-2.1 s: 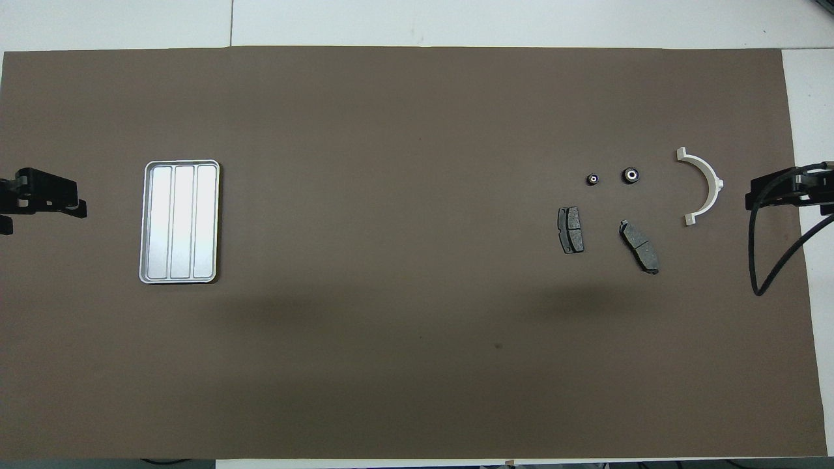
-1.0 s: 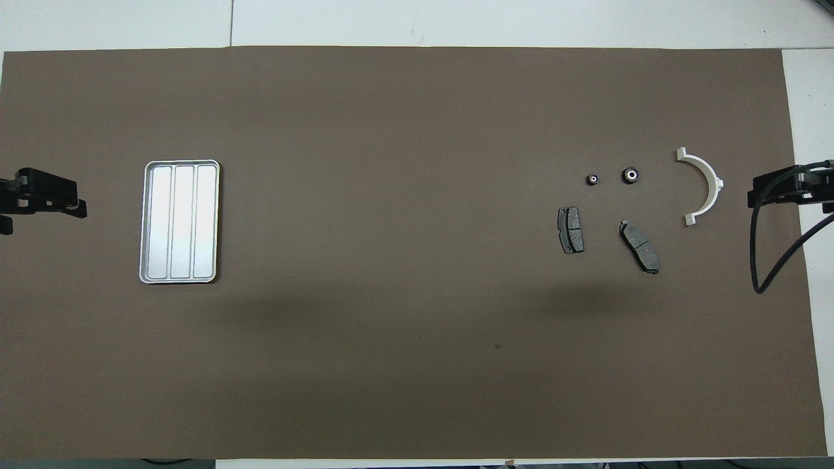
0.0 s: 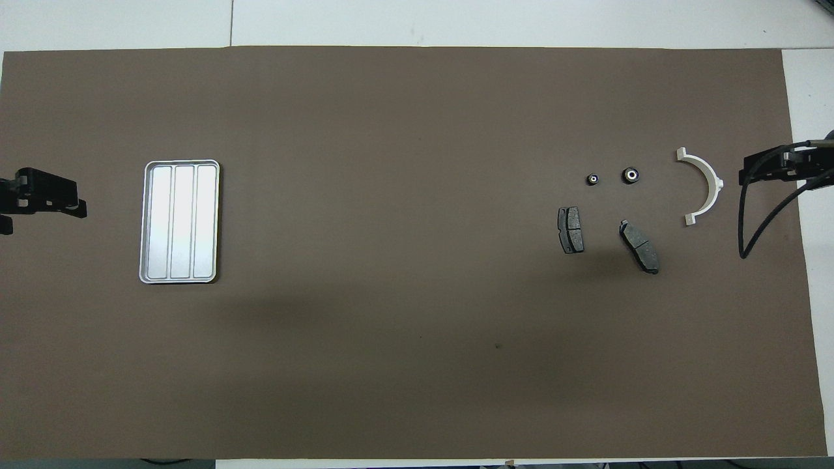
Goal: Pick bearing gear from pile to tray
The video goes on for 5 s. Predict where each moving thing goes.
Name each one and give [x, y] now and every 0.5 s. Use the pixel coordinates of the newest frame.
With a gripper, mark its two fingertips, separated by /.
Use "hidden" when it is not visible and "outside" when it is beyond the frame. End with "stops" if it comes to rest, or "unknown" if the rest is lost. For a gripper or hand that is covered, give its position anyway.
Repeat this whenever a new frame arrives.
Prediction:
robot's right gripper: [809, 182]/[745, 178] [752, 158]/[697, 157] [696, 153]/[648, 154] [678, 156]/[633, 157] [665, 163]/[621, 165] [660, 168]/[617, 171] [655, 171]/[618, 174] [642, 173]/[626, 174] [658, 138]/[639, 139] [521, 168]/[501, 166] [444, 203]/[424, 200]

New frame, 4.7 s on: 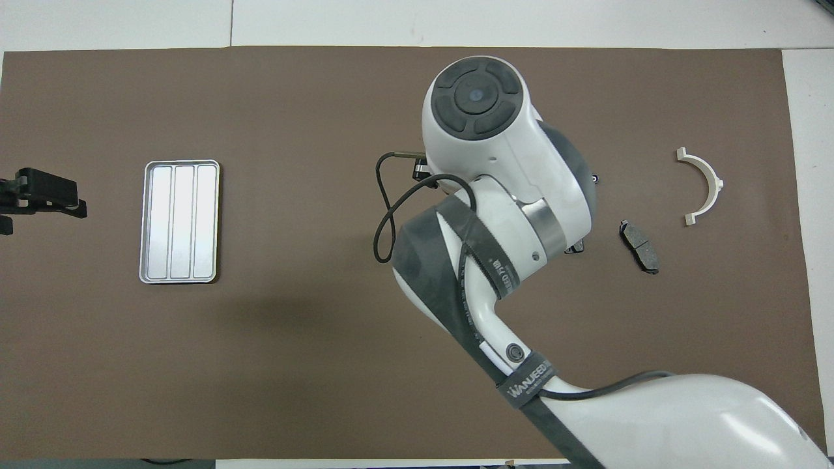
robot's left gripper: [77, 209]/[7, 225] [77, 209]/[7, 225] [77, 209]/[7, 225] [77, 209]/[7, 225] [77, 209]/[7, 225] [77, 209]/[7, 225] [77, 209]/[7, 225] [79, 208]/[8, 225] [143, 208]/[75, 223] [301, 210]/[241, 225] [403, 190]/[355, 205]
robot's right gripper: [473, 192]/[453, 188] [437, 215]/[418, 213] [435, 232]/[417, 230] [428, 238]/[411, 237] [423, 239]/[406, 238] [422, 239]/[406, 238] [439, 228]/[408, 224] [579, 144]/[536, 141] [633, 144]/[592, 146] [627, 157]/[588, 159] [617, 170]/[579, 172]

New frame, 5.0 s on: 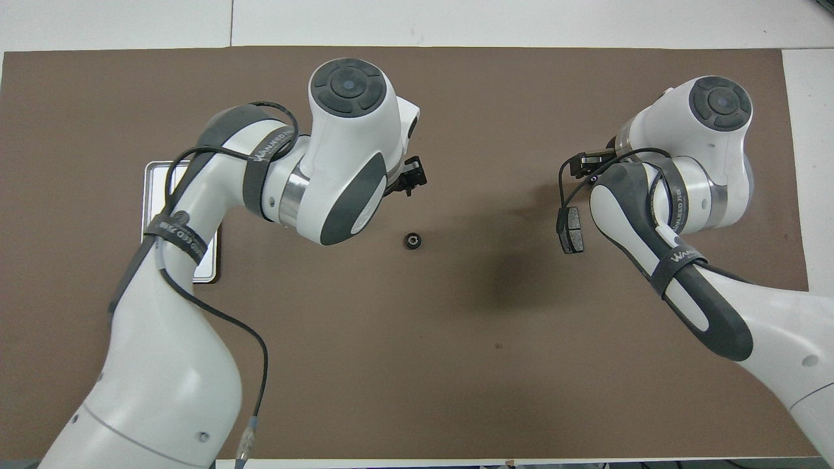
larger black bearing gear: [413, 241] [413, 241] hidden hidden hidden hidden hidden hidden [186, 223] [183, 232] [183, 242]
robot's left gripper: [403, 190]/[355, 205] [434, 201]/[392, 218] [428, 215]/[387, 233] [434, 224]/[393, 242] [429, 231]/[400, 243] [421, 233]/[406, 240] [370, 216]/[354, 223] [261, 221]/[242, 224] [196, 220]/[179, 220] [190, 228]/[173, 229] [187, 238]/[171, 239]
robot's right gripper: [617, 170]/[579, 172] [612, 175]/[575, 177] [612, 180]/[581, 182] [600, 179]/[587, 180] [605, 173]/[594, 174] [633, 143]/[620, 144] [644, 128]/[630, 128] [508, 164]/[494, 161] [431, 213]/[418, 211] [413, 238]/[402, 236] [415, 243]/[404, 241]

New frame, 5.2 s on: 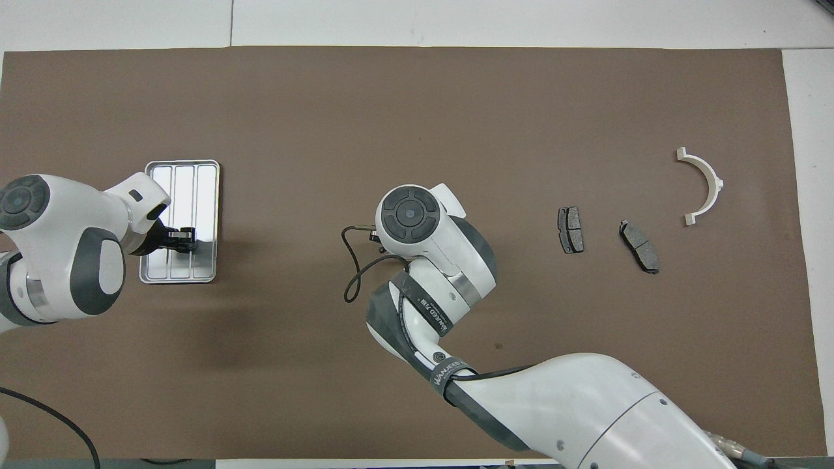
robot's left gripper: [190, 241]/[174, 242] [194, 240]/[169, 242] [225, 206]/[186, 212] [378, 216]/[334, 237] [426, 218]/[385, 239] [428, 227]/[392, 245] [422, 231]/[398, 244] [405, 227]/[395, 232] [320, 193]/[308, 198] [214, 183]/[202, 185] [193, 186]/[181, 188]
robot's right gripper: [415, 243]/[404, 241] [468, 175]/[419, 158] [737, 89]/[676, 99] outside/[770, 139] [790, 179]/[721, 173] [786, 192]/[717, 185] [788, 221]/[718, 215] [791, 221]/[721, 216] [801, 221]/[731, 216] [816, 222]/[747, 217] [825, 223]/[756, 218]

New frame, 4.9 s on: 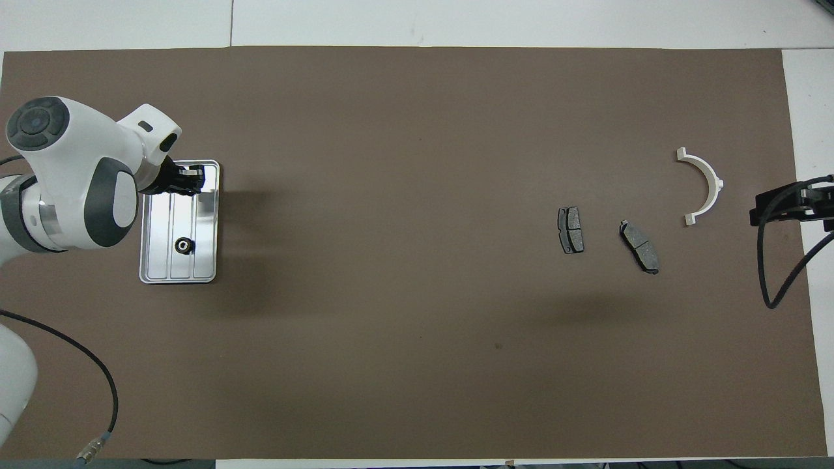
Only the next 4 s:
robot's left gripper: [194, 186]/[183, 188] [189, 193]/[178, 194] [187, 199]/[176, 201] [194, 192]/[160, 197] [156, 177]/[103, 185] [106, 208]/[42, 218] [112, 217]/[48, 225] [92, 200]/[25, 207] [86, 195]/[17, 200]

